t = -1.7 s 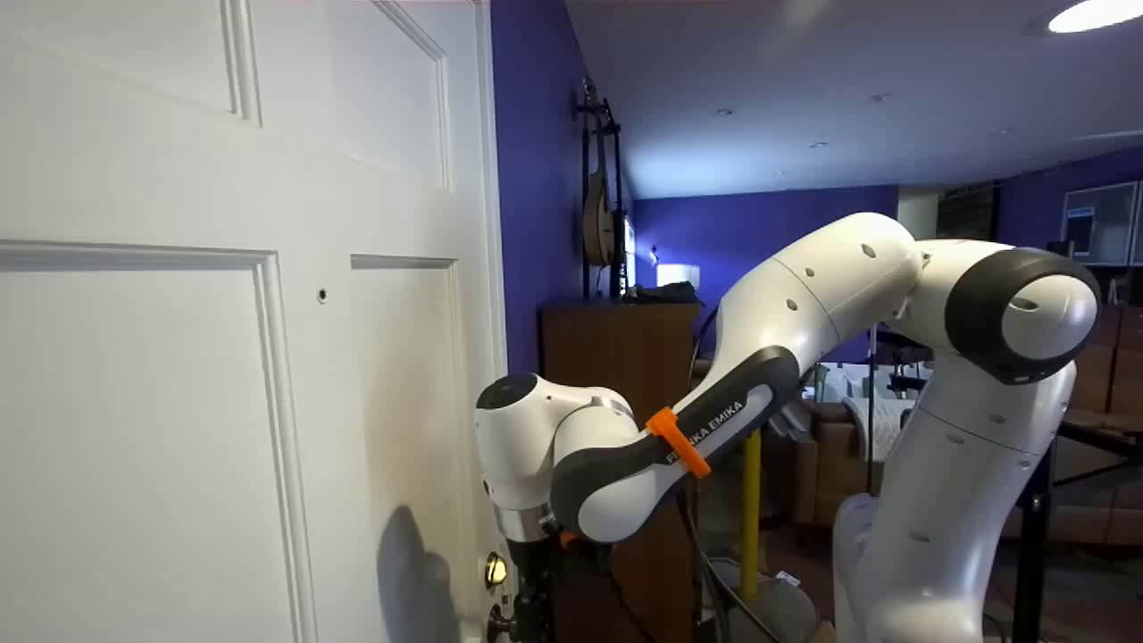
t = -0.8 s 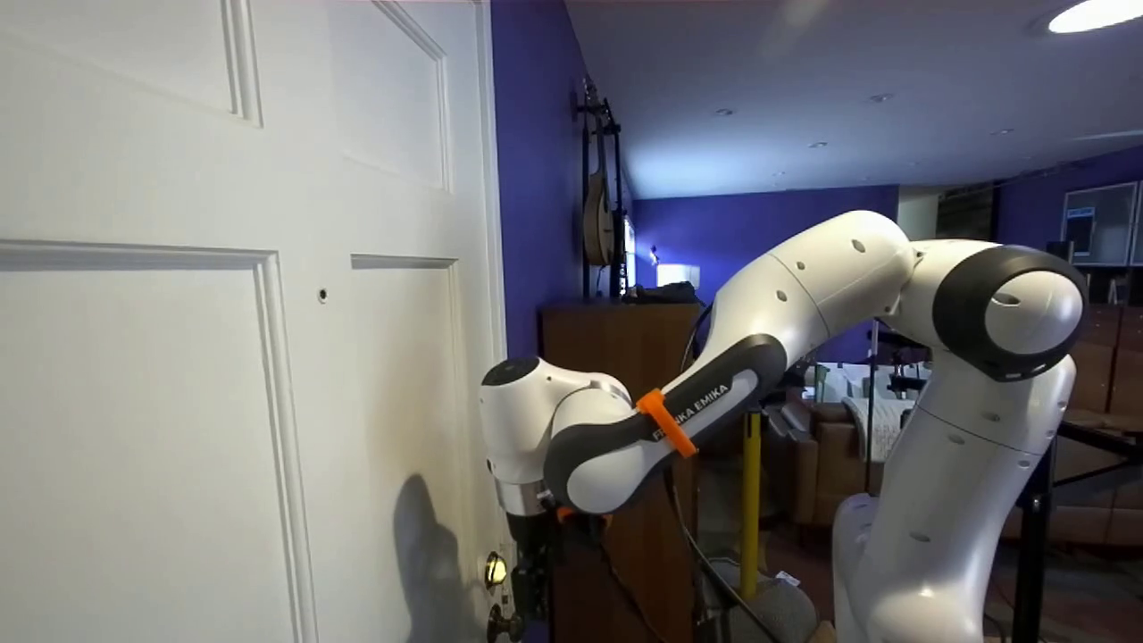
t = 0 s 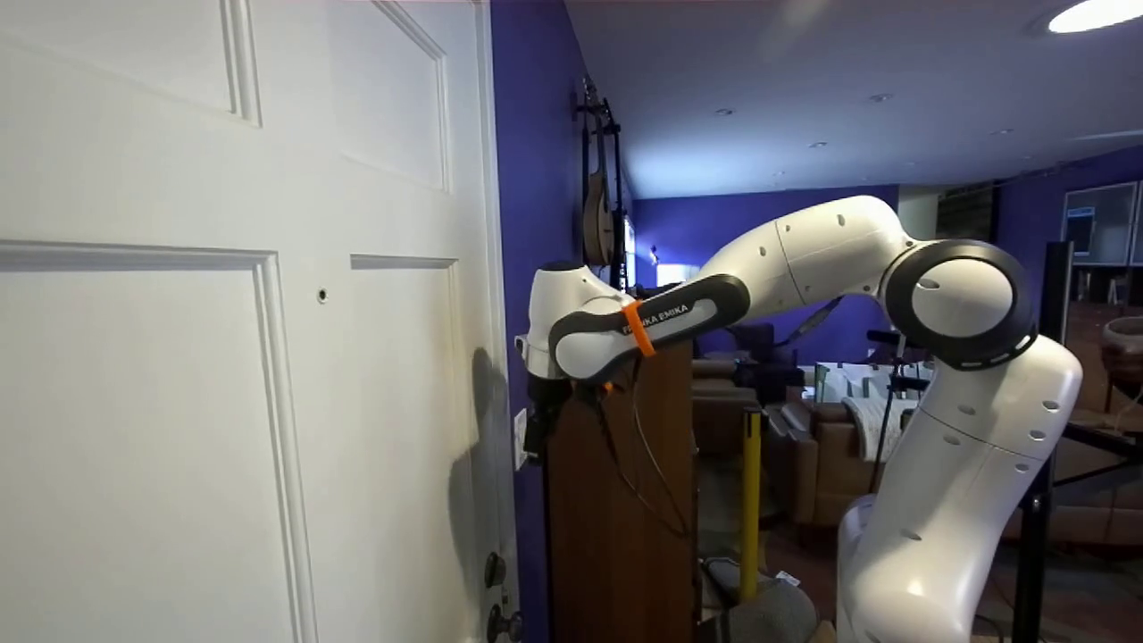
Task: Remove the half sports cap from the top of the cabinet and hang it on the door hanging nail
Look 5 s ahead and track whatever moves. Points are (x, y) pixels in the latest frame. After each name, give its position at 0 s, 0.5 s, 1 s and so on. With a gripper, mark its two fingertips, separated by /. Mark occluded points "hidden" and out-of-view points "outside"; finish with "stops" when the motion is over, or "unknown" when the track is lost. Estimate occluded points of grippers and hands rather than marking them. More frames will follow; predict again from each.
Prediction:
gripper: (550, 433)/(535, 462) (555, 429)/(539, 456) (567, 382)/(552, 404) (591, 313)/(575, 333) (585, 312)/(567, 329) (596, 286)/(574, 300) (613, 272)/(591, 288) (637, 278)/(615, 294) (637, 278)/(615, 294) (656, 284)/(634, 298) (671, 279)/(647, 293)

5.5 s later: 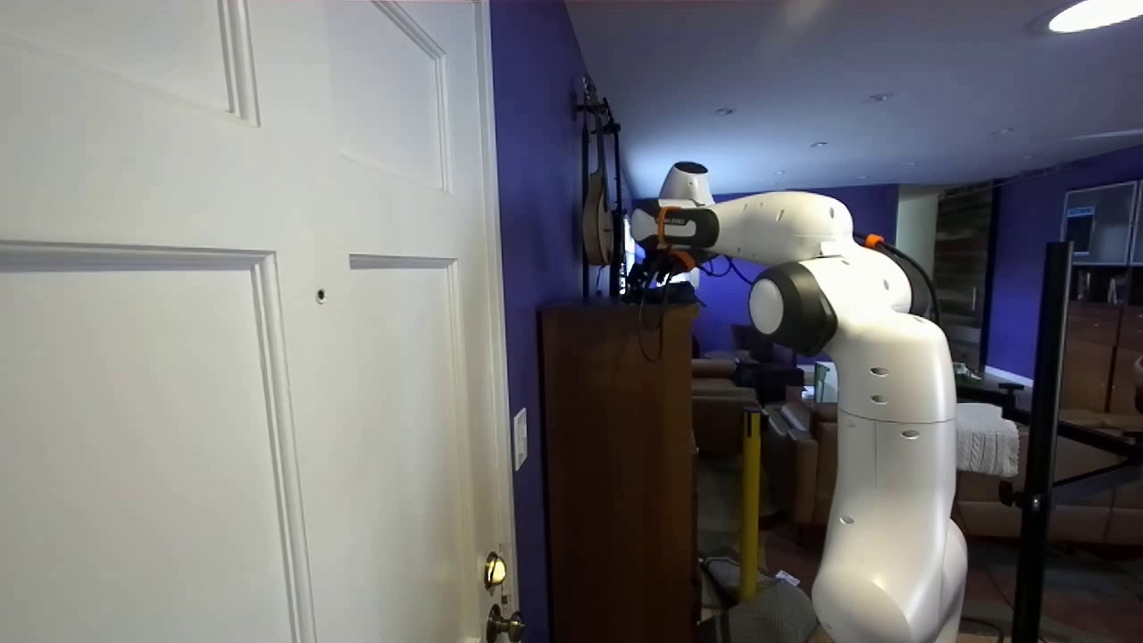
black sports visor cap: (664, 293) (664, 293) (664, 293) (665, 293) (668, 293) (660, 295) (619, 313) (588, 327) (600, 329) (602, 335) (587, 348)
gripper: (659, 282)/(635, 293) (648, 292)/(630, 301) (640, 296)/(634, 299) (637, 296)/(637, 297) (639, 283)/(639, 283) (634, 276)/(633, 276) (615, 274)/(615, 274) (616, 274)/(615, 274) (616, 274)/(615, 274) (615, 275)/(614, 275) (579, 281)/(578, 281)

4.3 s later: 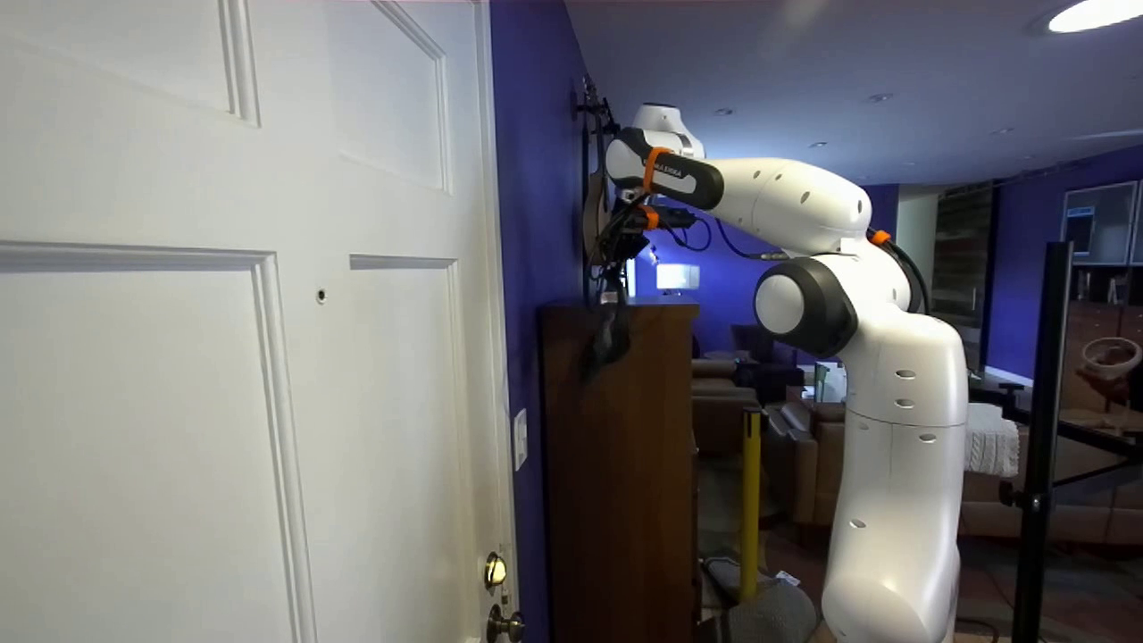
black sports visor cap: (607, 330) (592, 344) (577, 357) (524, 397) (532, 420) (528, 429) (496, 457) (458, 489) (434, 514) (430, 526) (433, 544)
gripper: (616, 274)/(615, 274) (595, 277)/(594, 277) (555, 290)/(554, 290) (528, 314)/(527, 314) (514, 337)/(513, 337) (515, 337)/(514, 337) (478, 358)/(477, 358) (437, 381)/(435, 380) (426, 403)/(425, 403) (420, 413)/(418, 413) (418, 425)/(416, 425)

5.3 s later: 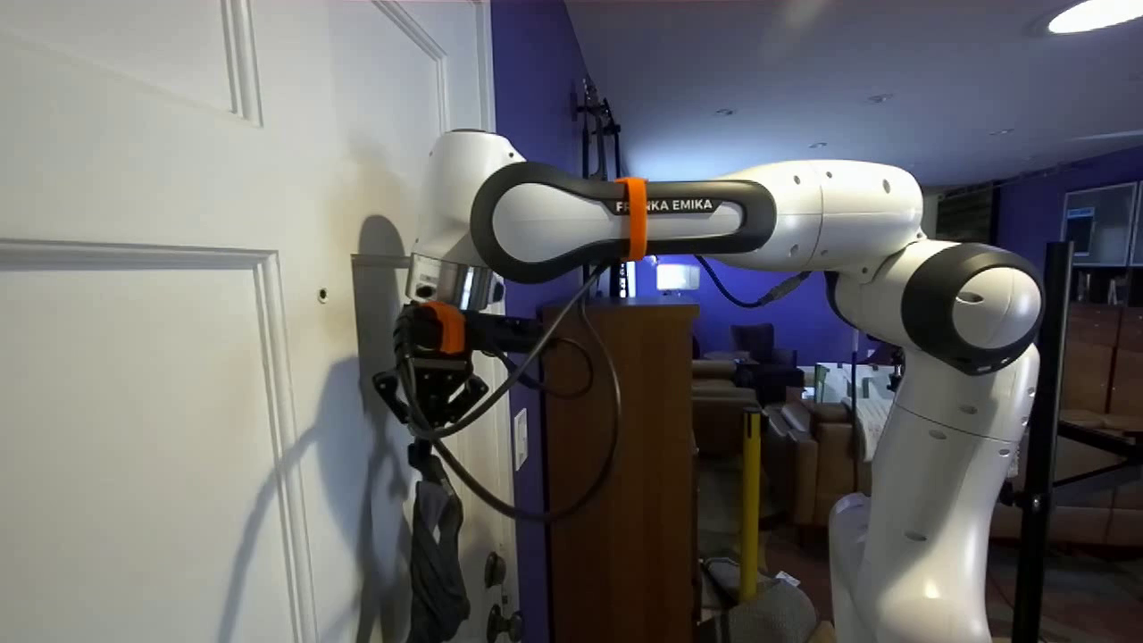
black sports visor cap: (436, 563) (432, 601) (418, 626) (410, 634) (403, 637) (397, 639) hidden hidden hidden hidden hidden
gripper: (422, 451)/(421, 451) (414, 486)/(412, 486) (385, 524)/(384, 524) (382, 549)/(380, 549) (379, 556)/(377, 556) (375, 568)/(374, 569) (377, 605)/(376, 607) (377, 607)/(376, 609) (361, 625)/(360, 626) (361, 627)/(360, 629) outside

